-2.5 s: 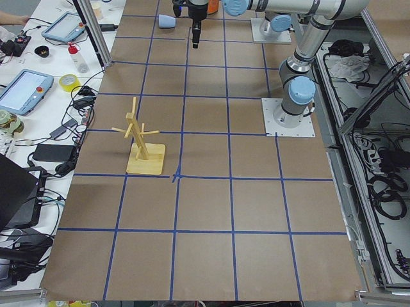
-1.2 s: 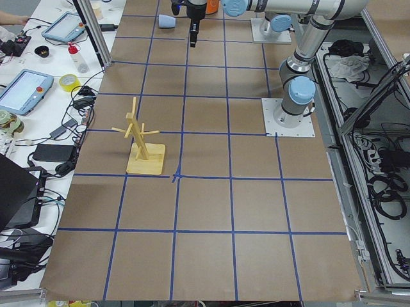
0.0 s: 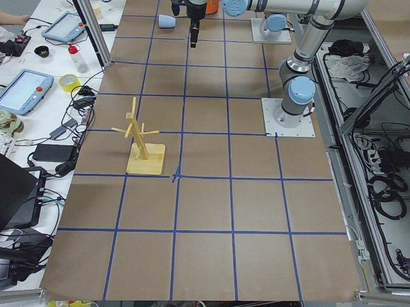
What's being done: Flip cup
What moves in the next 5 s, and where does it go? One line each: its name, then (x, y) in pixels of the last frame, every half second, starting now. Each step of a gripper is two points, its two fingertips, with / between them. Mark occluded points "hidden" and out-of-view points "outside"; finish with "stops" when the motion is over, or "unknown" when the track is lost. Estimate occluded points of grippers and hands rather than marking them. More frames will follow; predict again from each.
light blue cup: (167, 22) (167, 22) (167, 22) (167, 22) (167, 22) (167, 22) (166, 22) (162, 22) (162, 34) (165, 53) (170, 64)
robot's right gripper: outside (178, 9)/(179, 1) (175, 18)/(176, 10) (173, 23)/(173, 14) (167, 24)/(168, 15) (166, 26)/(167, 18) (166, 26)/(167, 19) (164, 23)/(162, 15) (167, 40)/(158, 33) (171, 56)/(160, 53) (177, 66)/(165, 65)

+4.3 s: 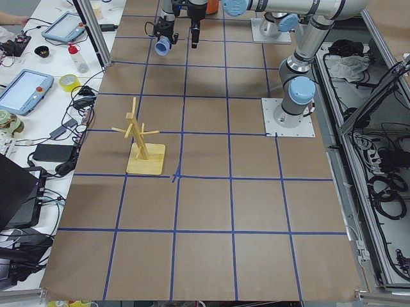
light blue cup: (163, 46) (169, 62) (172, 66) (175, 70) stops
robot's left gripper: (194, 49)/(194, 35) (194, 49)/(194, 35) (194, 49)/(194, 35) (194, 48)/(194, 35) (194, 48)/(194, 35) (195, 49)/(195, 35) (195, 55)/(194, 40) (185, 67)/(184, 50) (178, 75)/(176, 58) (177, 78)/(175, 62) (178, 78)/(175, 62)
robot's right gripper: (169, 49)/(159, 44) (175, 63)/(163, 62) (179, 68)/(167, 68) (181, 71)/(169, 70) (182, 69)/(168, 68) (180, 54)/(165, 50) (178, 42)/(168, 32) (178, 17)/(176, 7) (186, 1)/outside outside outside

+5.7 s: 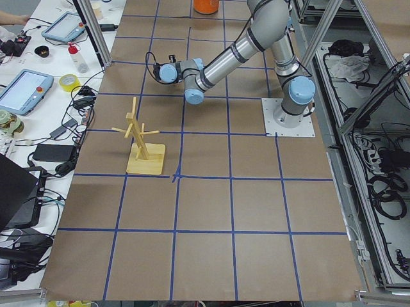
light blue cup: (176, 72) (176, 71) (169, 78) (162, 87) (156, 95) (154, 105) stops
robot's left gripper: (177, 75)/(174, 61) (175, 68)/(175, 65) (172, 63)/(172, 61) (166, 73)/(166, 72) (158, 90)/(158, 88) (157, 99)/(158, 98) (156, 102)/(158, 98) (156, 92)/(162, 81) (175, 65)/(180, 53) (188, 48)/(192, 36) (189, 46)/(192, 33)

